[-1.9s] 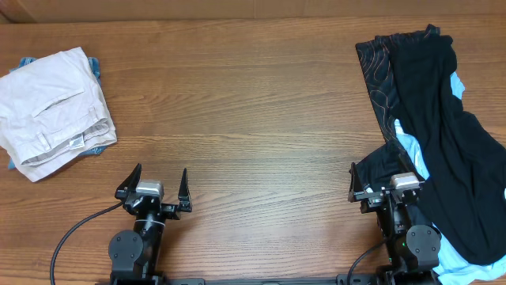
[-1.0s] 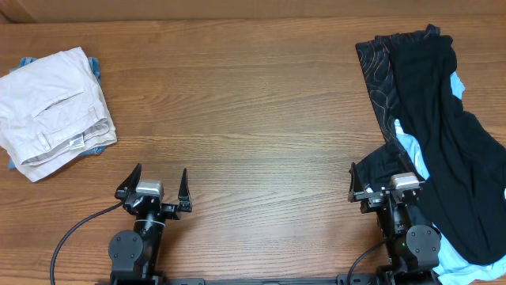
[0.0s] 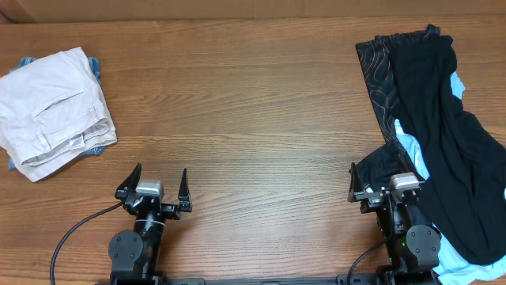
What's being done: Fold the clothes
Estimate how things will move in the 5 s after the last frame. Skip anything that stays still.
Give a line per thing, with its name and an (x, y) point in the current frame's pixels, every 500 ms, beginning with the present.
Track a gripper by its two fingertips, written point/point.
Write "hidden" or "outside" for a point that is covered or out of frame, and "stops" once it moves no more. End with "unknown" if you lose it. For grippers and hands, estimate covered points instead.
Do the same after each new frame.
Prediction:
black printed jersey: (400, 120) (400, 120) (400, 120) (400, 120) (400, 120) (400, 120) (400, 120) (399, 118) (388, 115) (363, 114) (338, 112)
plain black garment: (454, 152) (454, 152) (454, 152) (454, 152) (454, 152) (454, 152) (454, 152) (452, 151) (448, 150) (442, 149) (436, 147)
light blue garment: (451, 188) (451, 188) (451, 188) (451, 188) (451, 188) (451, 188) (451, 188) (450, 188) (446, 187) (439, 184) (432, 180)
robot's left gripper: (141, 165)/(184, 169) (141, 165)/(184, 169) (141, 165)/(184, 169) (142, 168)/(183, 170) (134, 164)/(177, 163) (143, 160)/(184, 158) (152, 163)/(191, 161) (152, 158)/(191, 157) (152, 158)/(191, 156) (153, 157)/(191, 155) (153, 150)/(192, 149)
robot's right gripper: (353, 164)/(397, 157) (353, 164)/(397, 156) (353, 164)/(397, 156) (358, 164)/(400, 161) (365, 153)/(409, 154) (353, 156)/(392, 160) (361, 174)/(381, 178) (369, 180)/(369, 180) (350, 124)/(350, 124) (261, 114)/(261, 113) (228, 93)/(229, 92)

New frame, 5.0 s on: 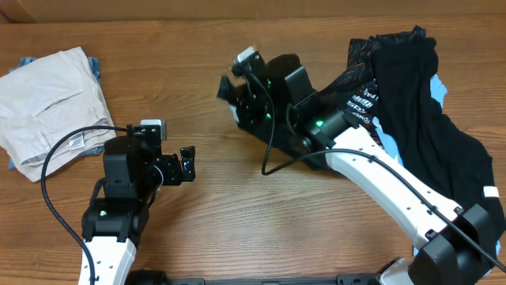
black printed jersey: (338, 112) (334, 119) (334, 119) (334, 119) (332, 117) (326, 110) (307, 112) (313, 108) (286, 109) (267, 110) (257, 111)
plain black garment: (436, 147) (436, 147) (436, 147) (436, 147) (435, 147) (430, 147) (410, 146) (430, 147) (462, 157) (458, 156) (456, 156)
light blue garment: (432, 180) (432, 180) (432, 180) (432, 180) (431, 181) (427, 182) (414, 188) (432, 192) (446, 192) (444, 192) (441, 192)
robot's left gripper: (153, 150)/(192, 149) (165, 147)/(202, 149) (242, 146)/(273, 150) (272, 160)/(298, 153) (284, 146)/(284, 146) (221, 125)/(221, 125) (190, 129)/(190, 129) (177, 135)/(177, 135) (147, 111)/(147, 111) (106, 68)/(130, 58) (170, 137)/(204, 128)
robot's right gripper: (228, 93)/(229, 92) (282, 98)/(320, 90) (346, 106)/(386, 110) (354, 107)/(393, 114) (351, 108)/(390, 116) (359, 115)/(376, 118) (351, 131)/(367, 133) (396, 119)/(412, 127) (446, 132)/(463, 147) (430, 125)/(451, 141) (398, 119)/(423, 132)

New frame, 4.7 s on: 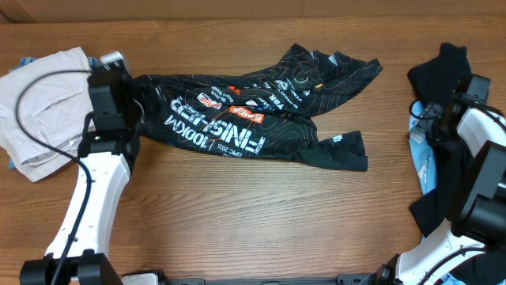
black printed jersey: (259, 111) (255, 111) (251, 111) (248, 111) (248, 111) (247, 112) (247, 112) (248, 112) (248, 112) (217, 123) (209, 126)
robot's left gripper: (124, 97)/(160, 84) (197, 142)/(231, 137) (279, 140)/(309, 141) (296, 157)/(318, 152) (296, 159)/(305, 156) (240, 147)/(240, 147) (222, 140)/(240, 132) (287, 159)/(301, 154) (289, 160)/(289, 160) (158, 170)/(158, 170) (141, 170)/(141, 169)
robot's right gripper: (419, 123)/(441, 138) (394, 117)/(421, 129) (393, 115)/(419, 128) (398, 100)/(426, 113) (398, 100)/(425, 113) (397, 100)/(425, 114) (397, 101)/(425, 114) (397, 101)/(425, 114) (397, 101)/(424, 114) (383, 99)/(410, 111) (309, 157)/(335, 160)

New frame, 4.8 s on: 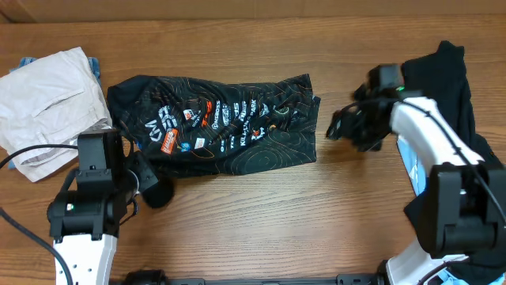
black printed jersey: (209, 127) (208, 126) (207, 125) (246, 111) (272, 104) (264, 72) (258, 29) (275, 80) (283, 98) stops
robot's left gripper: (140, 170)/(140, 170) (141, 170)/(141, 170) (140, 162)/(140, 162) (103, 98)/(104, 98) (91, 56)/(91, 56) outside (130, 42)/(130, 42) (204, 141)/(204, 141) (232, 165)/(232, 165) (221, 124)/(236, 123) (208, 164)/(226, 161)
robot's right gripper: (326, 139)/(352, 145) (302, 164)/(318, 164) (317, 153)/(317, 153) (433, 51)/(433, 52) (453, 21)/(453, 21) outside (435, 34)/(435, 34) (418, 121)/(418, 121) (428, 128)/(428, 128) stops

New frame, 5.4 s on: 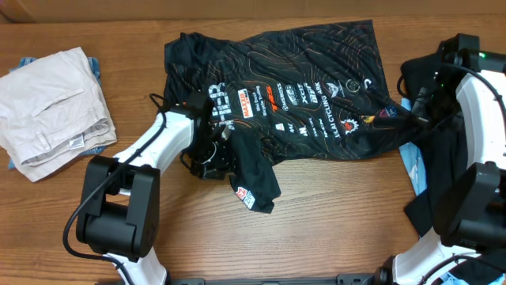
black printed jersey: (282, 100) (282, 100) (281, 97) (277, 110) (274, 122) (273, 93) (273, 60) (274, 50) (278, 89) (274, 107) (266, 121)
robot's left gripper: (223, 178)/(238, 174) (232, 176)/(242, 172) (207, 148)/(207, 148) (105, 85)/(105, 85) (50, 79)/(50, 79) outside outside (146, 63)/(146, 63) (173, 145)/(173, 145) (162, 192)/(163, 192) (150, 205)/(150, 205)
robot's right gripper: (426, 127)/(426, 127) (426, 127)/(426, 127) (419, 126)/(419, 126) (443, 90)/(444, 90) outside (449, 21)/(450, 21) outside (432, 67)/(432, 67) (404, 140)/(404, 140) (400, 176)/(401, 176) (407, 175)/(407, 175)

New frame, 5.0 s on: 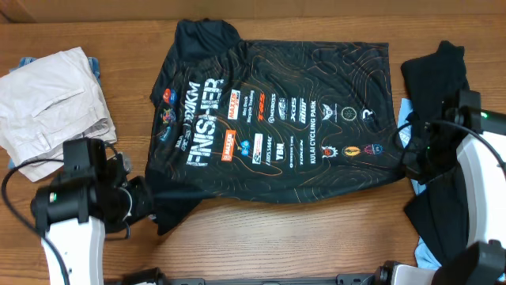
black printed jersey: (266, 121) (261, 107) stops
robot's left gripper: (150, 205)/(150, 205) (140, 170)/(140, 170) (150, 128)/(150, 128) (153, 123)/(153, 123) (155, 114)/(155, 113) (152, 116)/(169, 108) (156, 145)/(174, 135) (155, 143)/(174, 133) (166, 148)/(172, 144) (181, 132)/(181, 132) (168, 117)/(182, 111)
robot's right gripper: (407, 175)/(407, 175) (414, 148)/(414, 149) (407, 135)/(407, 135) (396, 122)/(396, 122) (393, 122)/(393, 122) (386, 108)/(401, 115) (381, 125)/(398, 133) (377, 140)/(394, 148) stops

